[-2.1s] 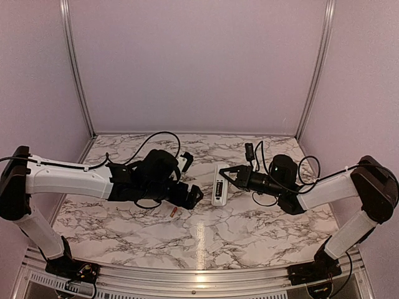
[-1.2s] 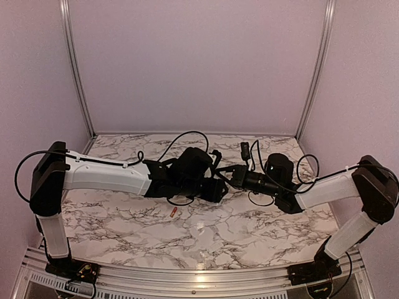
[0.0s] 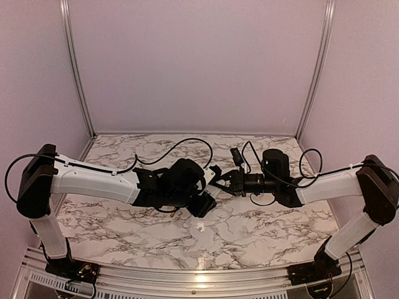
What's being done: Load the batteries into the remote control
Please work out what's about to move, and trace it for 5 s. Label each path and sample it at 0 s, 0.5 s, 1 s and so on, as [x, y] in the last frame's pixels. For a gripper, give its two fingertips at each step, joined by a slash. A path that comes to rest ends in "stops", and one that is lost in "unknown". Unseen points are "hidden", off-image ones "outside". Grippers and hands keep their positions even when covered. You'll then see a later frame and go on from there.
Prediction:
white remote control: [211, 192] [214, 191] [219, 191] [219, 192] [217, 193] [209, 199] [205, 198] stops
orange battery: [173, 212] [173, 212] hidden hidden hidden [189, 176] [200, 189] [204, 190] [206, 190] hidden hidden
robot's left gripper: [203, 194]/[215, 205] [171, 188]/[185, 196] [169, 208]/[177, 213] [171, 210]/[175, 213] [171, 202]/[172, 203] [191, 178]/[192, 179] [200, 191]/[201, 191] [204, 190]/[205, 191] [205, 190]/[207, 191] [203, 188]/[208, 192] [185, 170]/[207, 182]
robot's right gripper: [212, 182]/[214, 183] [224, 175]/[225, 177] [225, 177]/[226, 178] [225, 179]/[226, 180] [223, 179]/[224, 179] [213, 186]/[214, 188] [210, 183]/[210, 185] stops

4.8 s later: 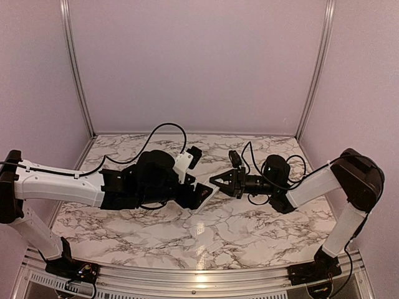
white remote control: [204, 196] [203, 202] [201, 210] [198, 219] [195, 228] stops
orange battery: hidden [202, 206] [199, 215] [197, 224] [194, 233] stops
robot's left gripper: [194, 179]/[211, 191] [181, 181]/[191, 192] [188, 208]/[189, 216] [193, 219]/[193, 225] [194, 222]/[194, 228] [194, 222]/[194, 227] [194, 223]/[194, 229] [195, 226]/[195, 230] [196, 230]/[195, 232] [197, 229]/[197, 231] [197, 224]/[197, 227]
robot's right gripper: [210, 180]/[210, 182] [208, 188]/[208, 190] [198, 200]/[199, 201] [195, 209]/[195, 210] [193, 212]/[194, 213] [193, 214]/[193, 215] [191, 214]/[192, 215] [192, 214]/[193, 215] [192, 216]/[193, 217] [192, 214]/[193, 215] [192, 211]/[193, 212]

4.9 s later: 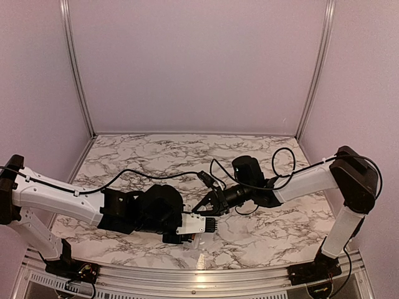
white remote control: [194, 229] [193, 225] [191, 221] [194, 210] [196, 205] [196, 205] [199, 201] [207, 192] [226, 176] [221, 187] [216, 198]
orange battery: [193, 235] [191, 230] [190, 226] [194, 215] [195, 212] [195, 212] [199, 208] [205, 198] [225, 179] hidden hidden
robot's left gripper: [197, 225]/[197, 228] [195, 218]/[195, 221] [189, 201]/[194, 214] [165, 177]/[184, 200] [185, 198]/[196, 209] [191, 201]/[196, 205] [188, 202]/[196, 209] [185, 201]/[195, 211] [167, 180]/[183, 189] [182, 212]/[193, 224] [189, 204]/[207, 216]
robot's right gripper: [192, 212]/[193, 213] [192, 207]/[192, 208] [191, 204]/[191, 205] [196, 197]/[196, 197] [197, 190]/[197, 191] [197, 191]/[197, 191] [199, 188]/[199, 189] [202, 185]/[202, 186] [235, 161]/[235, 163] [237, 183]/[238, 185] [220, 194]/[221, 195]

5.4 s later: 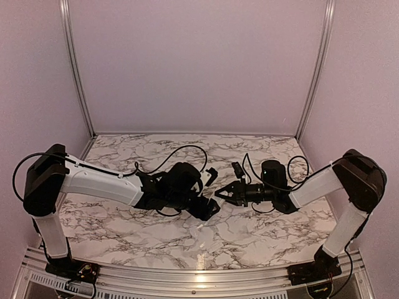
white remote control: [212, 207] [206, 213] [200, 220] [197, 225] hidden hidden hidden hidden hidden hidden [196, 226]
white battery cover: [214, 247] [214, 247] [214, 247] [214, 247] [214, 247] [214, 247] [214, 247] [214, 247] [214, 247] [212, 234] [203, 210]
robot's left gripper: [203, 200]/[219, 210] [206, 204]/[216, 212] [194, 217]/[201, 227] [192, 221]/[199, 233] [193, 212]/[201, 229] [193, 231]/[192, 246] [209, 245]/[206, 254] [209, 248]/[206, 254] [208, 251]/[207, 253] [209, 240]/[209, 240] [193, 221]/[192, 222]
robot's right gripper: [215, 193]/[217, 195] [215, 192]/[217, 195] [230, 179]/[234, 184] [242, 171]/[248, 174] [254, 161]/[264, 162] [250, 180]/[259, 180] [250, 184]/[257, 183] [250, 185]/[256, 183] [250, 185]/[256, 183] [249, 181]/[253, 178] [242, 183]/[235, 164]

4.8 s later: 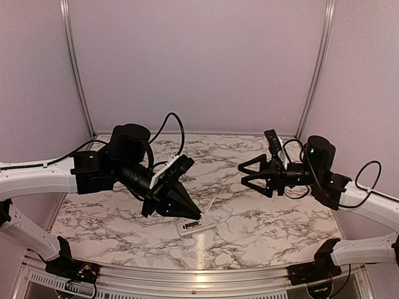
white battery cover: [209, 207] [196, 216] [192, 222] [193, 221] [194, 221] [190, 219] [185, 199] [184, 214] [186, 221] [187, 222] [188, 223]
robot's left gripper: [200, 215]/[200, 216] [181, 226]/[181, 226] [179, 231]/[178, 232] [180, 230]/[179, 230] [179, 230]/[179, 231] [193, 210]/[165, 236] [152, 147]/[160, 178] [156, 188]/[166, 213] [178, 205]/[182, 224] [183, 217]/[184, 227] [185, 220]/[186, 228]
robot's right gripper: [242, 181]/[239, 168] [228, 202]/[216, 180] [208, 221]/[196, 203] [203, 225]/[195, 215] [199, 223]/[197, 220] [197, 221]/[197, 221] [192, 202]/[192, 202] [191, 212]/[191, 212] [191, 220]/[191, 220] [189, 221]/[189, 221] [195, 213]/[196, 214]

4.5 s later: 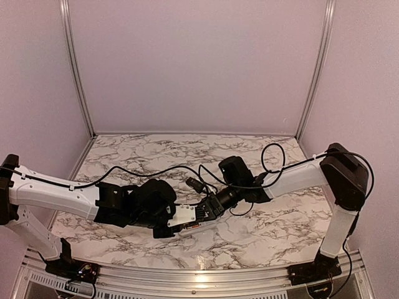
white battery cover: [187, 222] [189, 223] [190, 224] [190, 226] [190, 230] [187, 234] [184, 239] [184, 240] [184, 240] hidden hidden
robot's left gripper: [183, 217]/[184, 227] [185, 221]/[186, 228] [187, 223]/[189, 229] [186, 226]/[188, 231] [187, 224]/[191, 231] [187, 223]/[191, 232] [185, 210]/[191, 222] [163, 221]/[170, 232] [157, 218]/[167, 223] [142, 202]/[152, 201] [137, 200]/[147, 199]
robot's right gripper: [189, 221]/[189, 221] [197, 211]/[198, 213] [214, 193]/[216, 195] [215, 195]/[218, 196] [216, 194]/[219, 196] [217, 194]/[220, 196] [218, 193]/[221, 194] [211, 204]/[213, 201] [197, 224]/[200, 214] [179, 250]/[177, 238] [175, 250]/[173, 238]

